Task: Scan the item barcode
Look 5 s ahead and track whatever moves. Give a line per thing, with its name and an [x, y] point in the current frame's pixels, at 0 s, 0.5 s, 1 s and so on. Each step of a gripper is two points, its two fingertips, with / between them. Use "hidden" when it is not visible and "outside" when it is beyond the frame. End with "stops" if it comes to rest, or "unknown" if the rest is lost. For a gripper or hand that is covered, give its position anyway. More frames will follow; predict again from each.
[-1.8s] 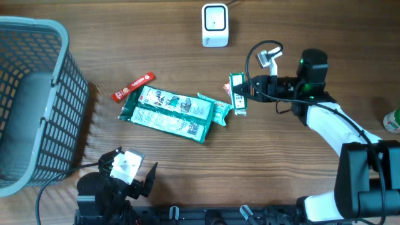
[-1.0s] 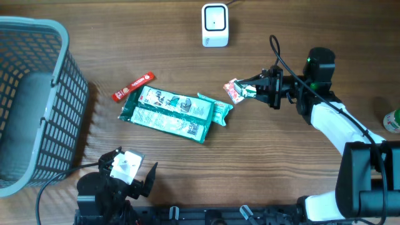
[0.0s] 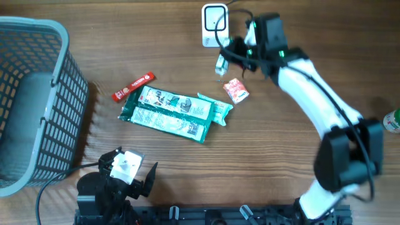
small green and white box: [223, 58] [219, 36] [214, 43] [320, 54] [369, 92] [377, 93] hidden [389, 108] stops
small red and white tissue pack: [236, 91] [236, 91] [236, 91] [236, 91] [236, 91] [236, 91] [236, 91] [236, 91] [236, 91] [233, 91] [227, 90]
robot's right gripper: [222, 52]/[226, 55] [215, 32]/[220, 33] [213, 44]/[218, 45] [326, 55]/[331, 58] [373, 90]/[377, 94] [370, 85]/[372, 90] [362, 66]/[381, 90] [238, 67]/[261, 72] [230, 85]/[246, 86] [233, 86]/[239, 87] [236, 90]/[236, 90]

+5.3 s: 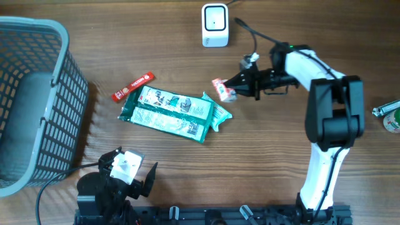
small red and white tissue pack: [224, 90] [204, 112] [213, 132] hidden hidden hidden hidden hidden [380, 96] stops
robot's right gripper: [224, 87]/[224, 88] [197, 102]/[197, 103] [215, 135]/[216, 135] [226, 44]/[228, 43] [228, 6]/[229, 6] [219, 12]/[220, 11] [263, 34]/[264, 34] [381, 78]/[389, 82] [315, 42]/[339, 61] [185, 74]/[206, 67] [169, 102]/[189, 92]

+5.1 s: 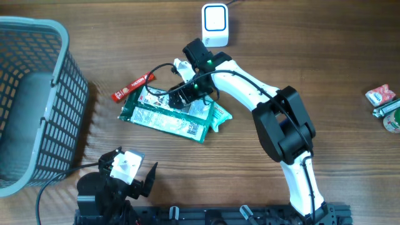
large green glove package: [167, 114] [166, 116] [169, 132] [189, 28] [209, 4] [188, 8] [255, 36] [322, 64] [372, 83] [362, 71] [362, 71]
teal wipes packet: [212, 111] [213, 116] [215, 119] stops
robot's right gripper: [172, 107]/[192, 97] [171, 114]/[186, 104] [183, 124]/[183, 124] [197, 20]/[197, 19] outside [189, 19]/[189, 19] [209, 27]/[209, 27] [382, 54]/[382, 54] [329, 51]/[356, 69] [196, 117]/[225, 112] [194, 115]/[215, 112]

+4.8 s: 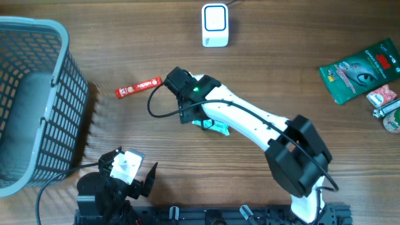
teal wipes packet: [214, 119] [214, 119] [198, 97] [188, 94] [219, 112] [215, 112] [215, 112] [215, 112] [206, 108] [180, 98] [186, 96]
robot's right gripper: [190, 114]/[212, 110] [204, 116]/[209, 116] [193, 92]/[194, 92] [190, 93]/[190, 93] [212, 105]/[242, 108] [219, 103]/[219, 103] [206, 105]/[230, 105] [209, 116]/[226, 108] [196, 106]/[197, 106] [183, 105]/[183, 104] [182, 103]/[182, 102]

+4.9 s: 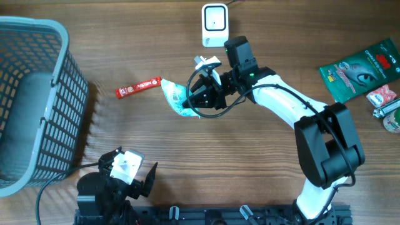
teal wipes packet: [179, 98] [215, 86] [225, 31] [251, 47] [349, 79] [364, 82] stops
red coffee stick sachet: [139, 87] [139, 87] [139, 87] [139, 87] [139, 87] [139, 87] [143, 88] [148, 88] [153, 89] hidden hidden
robot's right gripper: [183, 105]/[182, 103] [216, 85]/[217, 85] [224, 31]/[226, 31] [254, 46]/[256, 46] [357, 67]/[374, 76] [226, 54]/[253, 64] [140, 91]/[158, 74] [139, 102]/[150, 80] [160, 92]/[162, 89] [197, 97]/[211, 93] [196, 91]/[207, 86]

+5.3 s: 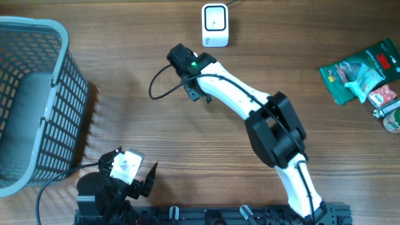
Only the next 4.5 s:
red coffee stick sachet: hidden [207, 83] [206, 84] [196, 85] [189, 86] [194, 83] [198, 79] [213, 62] [211, 35] [258, 51]
robot's right gripper: [198, 90]/[212, 80] [200, 89]/[215, 77] [201, 90]/[211, 81] [208, 100]/[208, 100] [186, 88]/[186, 88] [186, 86]/[186, 87] [196, 78]/[196, 78] [218, 70]/[218, 70] [209, 35]/[209, 35] [233, 43]/[233, 43]

